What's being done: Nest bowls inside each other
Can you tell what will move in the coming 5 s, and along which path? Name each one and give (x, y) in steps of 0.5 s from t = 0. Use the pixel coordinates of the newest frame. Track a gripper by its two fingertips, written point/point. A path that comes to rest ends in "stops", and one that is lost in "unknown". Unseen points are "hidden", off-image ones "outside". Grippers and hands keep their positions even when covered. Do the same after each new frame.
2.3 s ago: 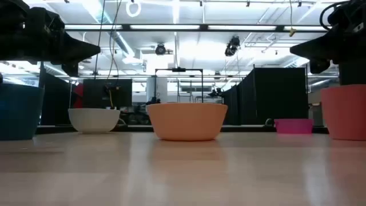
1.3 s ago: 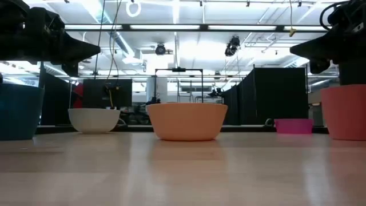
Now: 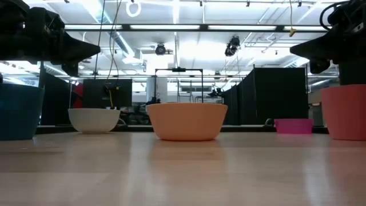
robot's left gripper: (99, 46)/(99, 46) (96, 28)/(96, 28) (95, 26)/(95, 26) (96, 26)/(95, 26) (96, 27)/(96, 27) (96, 29)/(96, 29) (97, 30)/(97, 30) (97, 32)/(97, 31) (97, 32)/(97, 31) (98, 33)/(97, 33) (98, 36)/(98, 36)
robot's right gripper: (290, 50)/(290, 50) (290, 48)/(290, 48) (290, 39)/(290, 39) (298, 24)/(298, 24) (306, 34)/(306, 34) outside outside outside outside outside outside

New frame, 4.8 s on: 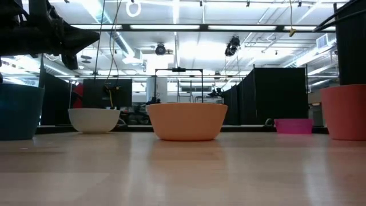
crimson bowl: hidden hidden hidden hidden hidden (336, 16) (216, 39) (187, 83) (193, 102) (192, 110) (190, 115)
robot's left gripper: (98, 36)/(98, 36) (98, 36)/(98, 36) (98, 37)/(98, 36) (98, 37)/(98, 37) (98, 37)/(98, 37) (98, 37)/(98, 37) (98, 37)/(98, 37) (99, 46)/(99, 46) (100, 55)/(100, 55) (100, 55)/(100, 55) (96, 50)/(96, 50)
robot's right gripper: outside outside outside outside outside (291, 34)/(291, 34) (208, 54)/(208, 54) (198, 89)/(198, 89) (200, 97)/(200, 97) (198, 95)/(200, 97) (189, 80)/(191, 84)

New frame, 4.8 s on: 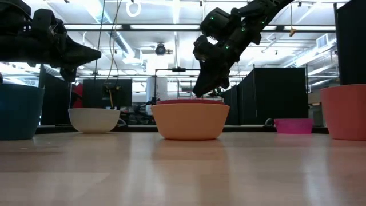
robot's left gripper: (100, 55)/(100, 55) (83, 38)/(83, 37) (77, 21)/(77, 21) (68, 27)/(68, 27) outside outside outside outside outside outside (94, 52)/(94, 52)
robot's right gripper: (194, 91)/(196, 95) (190, 63)/(190, 65) (192, 48)/(192, 49) (194, 51)/(194, 53) (196, 53)/(196, 55) (194, 51)/(194, 53) (194, 50)/(194, 53) (194, 50)/(194, 53) (194, 51)/(194, 53) (202, 37)/(202, 38) (221, 8)/(221, 9)

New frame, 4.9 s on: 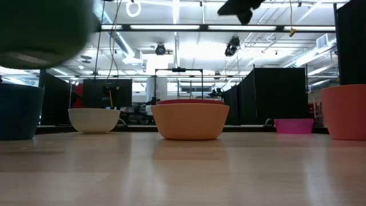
dark green bowl: (35, 23) (142, 45) (160, 62) (179, 79) (186, 92) (187, 103) (188, 108) stops
robot's left gripper: (70, 46)/(70, 46) (142, 60)/(142, 60) (175, 74)/(175, 74) (179, 93)/(179, 93) (180, 99)/(180, 99) (181, 103)/(182, 102) (182, 95)/(184, 92) (177, 77)/(180, 75) (160, 82)/(163, 80) (110, 95)/(113, 95) (98, 111)/(103, 113)
robot's right gripper: (219, 12)/(219, 12) (224, 10)/(223, 12) (226, 14)/(226, 14) (228, 14)/(228, 16) (228, 14)/(228, 16) (228, 14)/(227, 16) (228, 13)/(227, 17) (231, 15)/(230, 18) (234, 17)/(232, 21) (233, 15)/(232, 19) (231, 9)/(230, 14)

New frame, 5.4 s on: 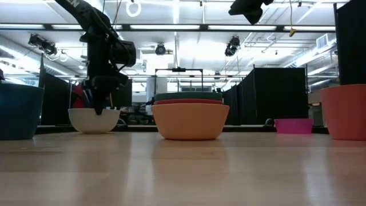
cream bowl: (94, 121) (113, 99) (131, 77) (156, 65) (182, 70) (192, 78) (196, 78) (188, 86) (187, 99) stops
robot's left gripper: (97, 115)/(99, 115) (106, 104)/(106, 104) (134, 63)/(134, 63) (154, 42)/(154, 42) (176, 58)/(176, 58) (187, 66)/(187, 66) (189, 67)/(189, 67) (180, 77)/(180, 77) (182, 89)/(182, 89) (180, 76)/(178, 76) (177, 12)/(177, 9)
robot's right gripper: (231, 10)/(230, 13) (230, 15)/(230, 18) outside outside outside outside outside outside outside outside (267, 28)/(267, 29)

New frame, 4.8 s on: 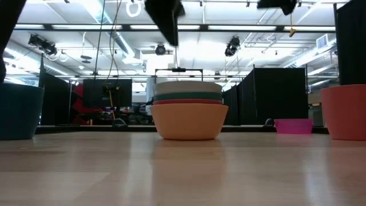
small pink plastic bowl: (293, 126) (293, 126) (293, 126) (293, 126) (293, 126) (293, 126) (293, 126) (289, 122) (274, 104) (229, 45) (206, 54)
robot's left gripper: (176, 45)/(174, 44) (165, 17)/(165, 15) (148, 28)/(148, 26) (144, 36)/(144, 34) (143, 38)/(144, 36) (143, 38)/(144, 36) (143, 38)/(144, 36) (145, 37)/(145, 35) (143, 41)/(144, 40) (136, 36)/(136, 34) (131, 24)/(132, 22)
robot's right gripper: (258, 9)/(258, 12) (271, 46)/(271, 47) (282, 71)/(283, 71) (281, 93)/(286, 92) (286, 114)/(293, 112) (281, 122)/(288, 120) (281, 127)/(285, 126) (277, 121)/(277, 121) (263, 99)/(263, 99) (227, 55)/(227, 55) (206, 52)/(206, 52)

